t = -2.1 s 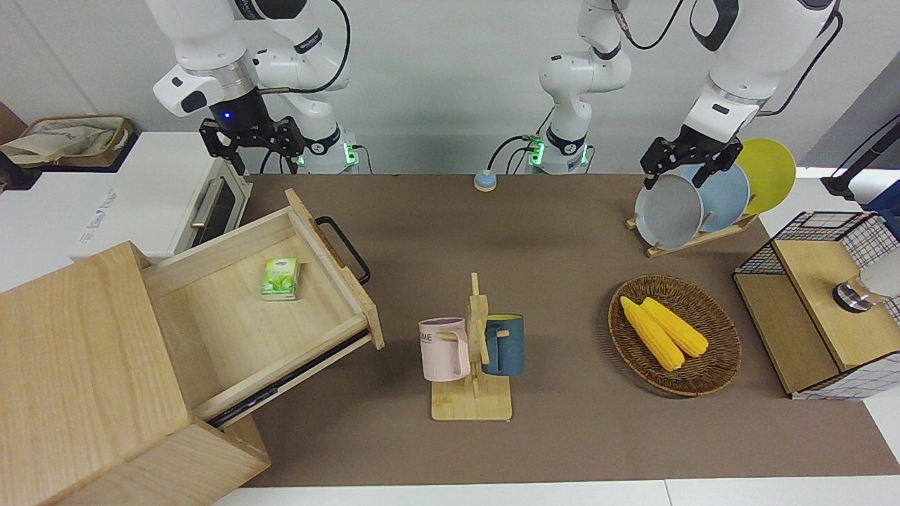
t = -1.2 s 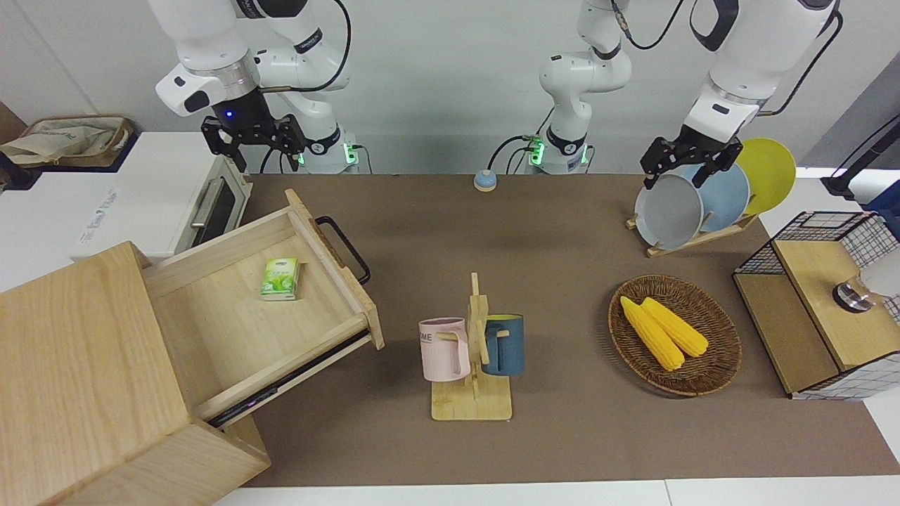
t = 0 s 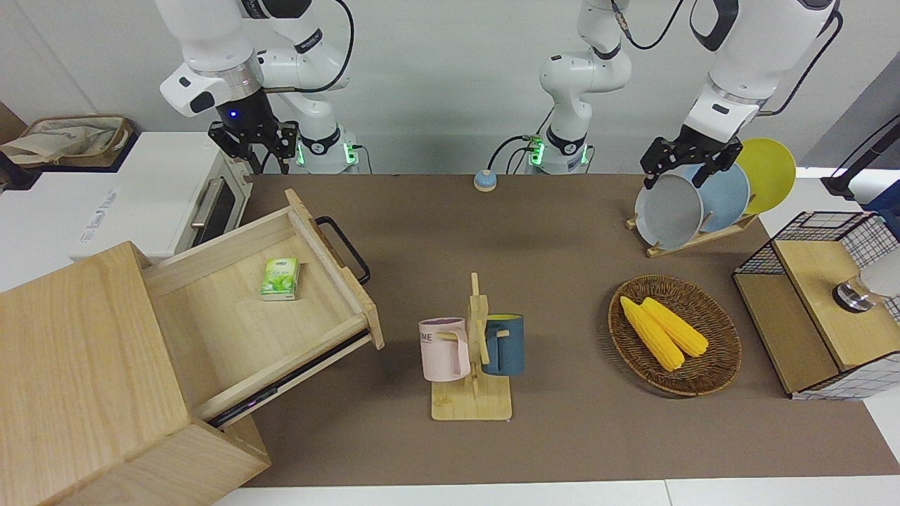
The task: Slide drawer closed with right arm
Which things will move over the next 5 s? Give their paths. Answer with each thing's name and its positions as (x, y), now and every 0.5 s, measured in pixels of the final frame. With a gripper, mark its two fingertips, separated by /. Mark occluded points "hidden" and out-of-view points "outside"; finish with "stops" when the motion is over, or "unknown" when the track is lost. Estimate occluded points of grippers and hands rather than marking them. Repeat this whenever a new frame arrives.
robot's right gripper: (259, 171)/(287, 171) (268, 170)/(281, 170) (279, 166)/(282, 167) (294, 160)/(294, 160) (325, 158)/(325, 158) (357, 174)/(357, 174) (374, 192)/(374, 193) (380, 218)/(381, 218) (387, 242)/(388, 242) (367, 254)/(368, 255) (360, 264)/(360, 264)

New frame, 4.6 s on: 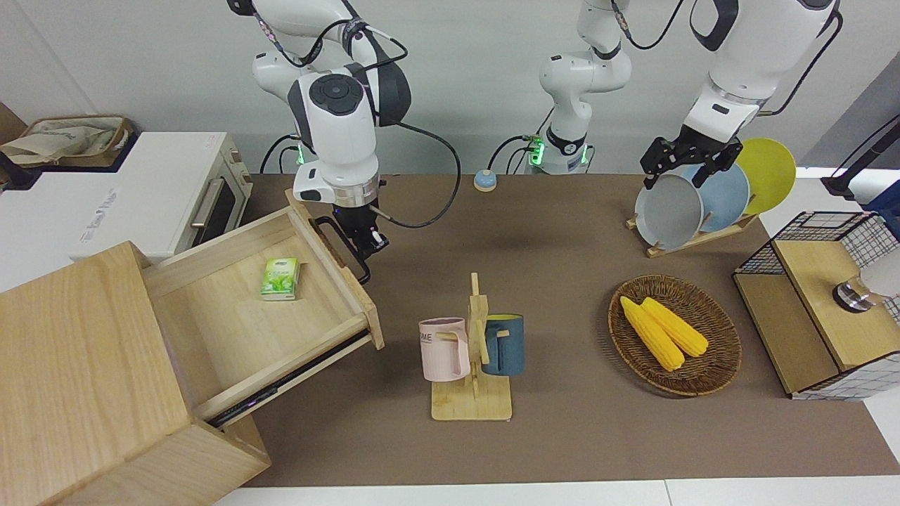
wooden drawer with black handle: (259, 305) (244, 312) (228, 319) (202, 333) (176, 346) (151, 359) (121, 373) (101, 382) stops
small green packet: (280, 278) (265, 285) (249, 293) (222, 306) (196, 320) (170, 332) hidden hidden hidden hidden hidden
robot's right gripper: (365, 256)/(366, 257) (358, 265)/(358, 265) (337, 275)/(337, 275) (308, 285)/(308, 285) (286, 295)/(286, 295) (261, 304)/(261, 305) (238, 316)/(238, 317) (221, 330)/(221, 330) (220, 330)/(220, 331) (211, 323)/(212, 324) (230, 291)/(230, 291)

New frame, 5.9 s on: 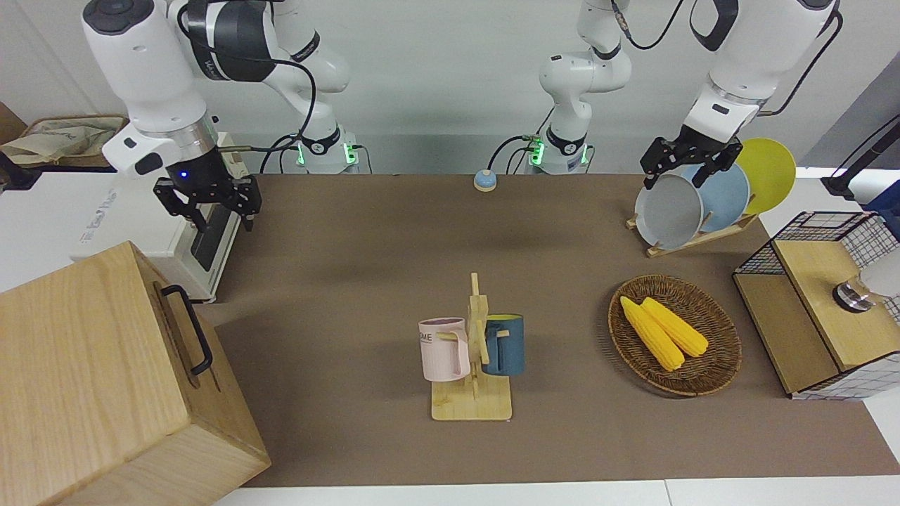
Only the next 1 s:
robot's right gripper: (206, 229)/(249, 227) (221, 199)/(273, 194) (226, 174)/(278, 171)

